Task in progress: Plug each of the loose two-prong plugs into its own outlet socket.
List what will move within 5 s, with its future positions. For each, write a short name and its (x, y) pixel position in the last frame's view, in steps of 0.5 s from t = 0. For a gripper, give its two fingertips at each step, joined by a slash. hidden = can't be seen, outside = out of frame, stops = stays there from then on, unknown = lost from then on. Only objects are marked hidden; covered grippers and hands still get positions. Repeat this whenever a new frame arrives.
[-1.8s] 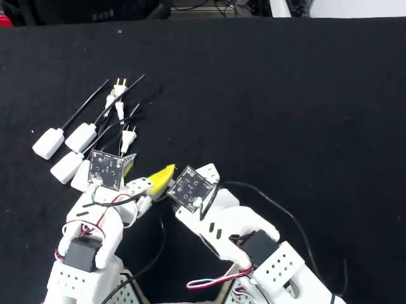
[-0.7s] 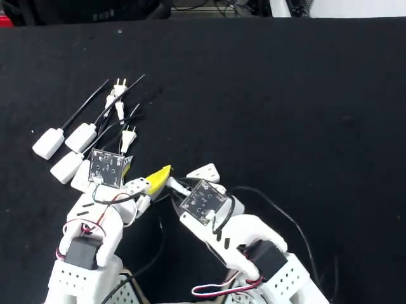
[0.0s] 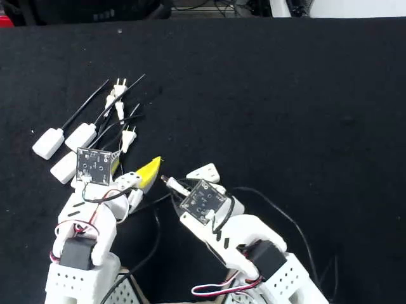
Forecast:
white two-prong plug: (176, 186) (176, 186) (193, 167) hidden hidden (216, 167) (216, 167) (218, 164) (221, 161) (220, 162) (218, 164)
left gripper: (121, 150)/(160, 157) (127, 153)/(166, 160) (124, 160)/(162, 166) stops
right gripper: (172, 191)/(180, 180) (172, 191)/(180, 180) (190, 175)/(200, 164) (208, 155)/(218, 148) (214, 166)/(224, 160) (211, 170)/(222, 165) (210, 170)/(221, 164) (213, 167)/(224, 161) (215, 165)/(227, 159) (214, 166)/(226, 160) (213, 168)/(224, 162)

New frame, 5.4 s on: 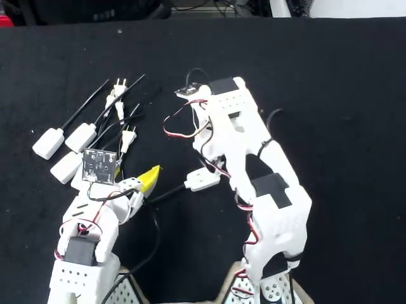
white outlet socket: (202, 178) (202, 178) (203, 179) (200, 181) (195, 181) (193, 183) (192, 183) (200, 185) (242, 164) (292, 139) (313, 129)
white two-prong plug: (217, 166) (217, 166) (216, 168) (211, 170) (204, 172) hidden hidden hidden hidden hidden hidden
left gripper: (122, 160)/(159, 165) (122, 160)/(159, 165) (122, 160)/(159, 165) (122, 160)/(159, 165) (116, 159)/(154, 163) (55, 161)/(88, 144) (32, 162)/(63, 136) (30, 162)/(62, 136) (36, 162)/(68, 138) (43, 161)/(75, 139) (74, 153)/(110, 139)
right gripper: (211, 169)/(223, 163) (211, 169)/(223, 163) (210, 171)/(222, 165) (205, 173)/(217, 167) (198, 176)/(211, 166) (194, 186)/(202, 168) (196, 191)/(197, 172) (204, 190)/(204, 176) (245, 167)/(250, 157) (293, 139)/(305, 132) (313, 129)/(325, 126)

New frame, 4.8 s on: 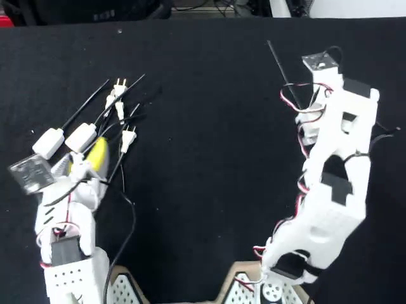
white outlet socket: (311, 130) (315, 127) (345, 129) (343, 133) stops
left gripper: (69, 153)/(103, 137) (81, 152)/(120, 142) (81, 152)/(120, 142) (81, 152)/(120, 142) (82, 153)/(121, 145) (83, 155)/(122, 149) (84, 156)/(122, 152) (58, 160)/(95, 149) (54, 170)/(88, 174) (63, 175)/(96, 179) (78, 173)/(105, 179)
right gripper: (311, 130)/(323, 126) (315, 128)/(327, 125) (344, 131)/(357, 129) (342, 134)/(357, 133) (308, 143)/(325, 139) (274, 151)/(293, 145) (240, 160)/(261, 151) (227, 184)/(249, 176) stops

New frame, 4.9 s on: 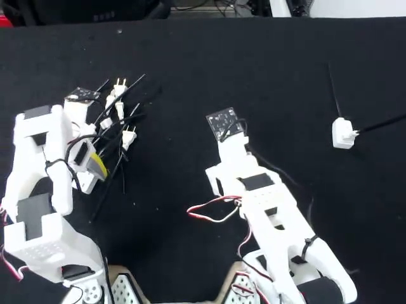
white outlet socket: (86, 175) (89, 179) (91, 175) (143, 177) (149, 182) (157, 187) (170, 192) (184, 198) (167, 202) (163, 204) (188, 196)
left gripper: (75, 174)/(105, 179) (90, 172)/(103, 179) (93, 165)/(105, 173) (145, 170)/(158, 179) (138, 168)/(153, 175) (136, 166)/(152, 172) (156, 167)/(172, 173) (176, 168)/(192, 173) (145, 169)/(162, 173) (119, 189)/(145, 191) (155, 199)/(178, 201)
right gripper: (227, 184)/(249, 177) (227, 184)/(249, 177) (228, 184)/(251, 176) (244, 179)/(267, 175) (244, 179)/(267, 175) (244, 179)/(267, 175) (244, 179)/(267, 175) (244, 179)/(267, 175) (244, 179)/(267, 175) (244, 179)/(267, 175) (256, 177)/(278, 175)

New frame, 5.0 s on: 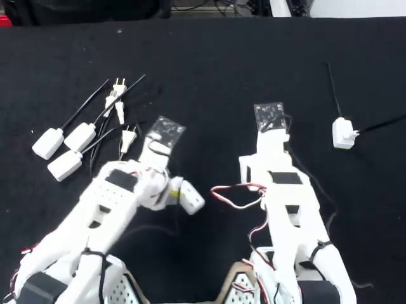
white outlet socket: (188, 196) (188, 196) (199, 190) (198, 191) (197, 193) (190, 197) stops
white two-prong plug: (128, 139) (128, 139) (128, 139) hidden hidden (115, 139) (116, 141) (117, 144) hidden hidden hidden
left gripper: (155, 199)/(178, 201) (147, 201)/(170, 205) (180, 200)/(203, 206) (154, 181)/(179, 183) (129, 161)/(156, 161) (102, 162)/(127, 161) (102, 157)/(123, 157) (110, 150)/(126, 151) (113, 148)/(126, 149) (114, 149)/(126, 151) (191, 175)/(201, 177)
right gripper: (256, 177)/(278, 175) (257, 177)/(280, 175) (259, 176)/(282, 174) (259, 176)/(282, 174) (259, 176)/(282, 174) (259, 176)/(282, 174) (259, 175)/(282, 174) (259, 175)/(282, 174) (259, 175)/(282, 174) (259, 175)/(282, 174) (297, 178)/(319, 182)

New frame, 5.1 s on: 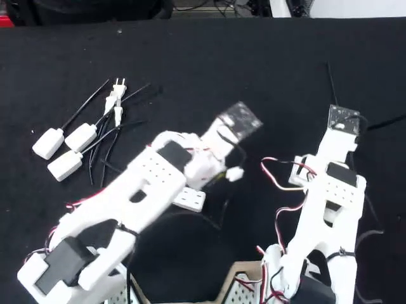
white two-prong plug: hidden (228, 192) hidden hidden (227, 189) (226, 187) (226, 172) (240, 167) (254, 181) (263, 177) (263, 168)
left gripper: (206, 181)/(216, 182) (180, 176)/(203, 179) (127, 170)/(152, 168) (85, 165)/(110, 158) stops
right gripper: (304, 179)/(327, 184) (288, 184)/(309, 186) (251, 193)/(271, 186) (225, 199)/(244, 186) (235, 193)/(253, 182) (228, 192)/(241, 182) (225, 178)/(233, 168) (238, 172)/(246, 162) (252, 186)/(259, 175) (260, 183)/(268, 173) (260, 175)/(268, 165)

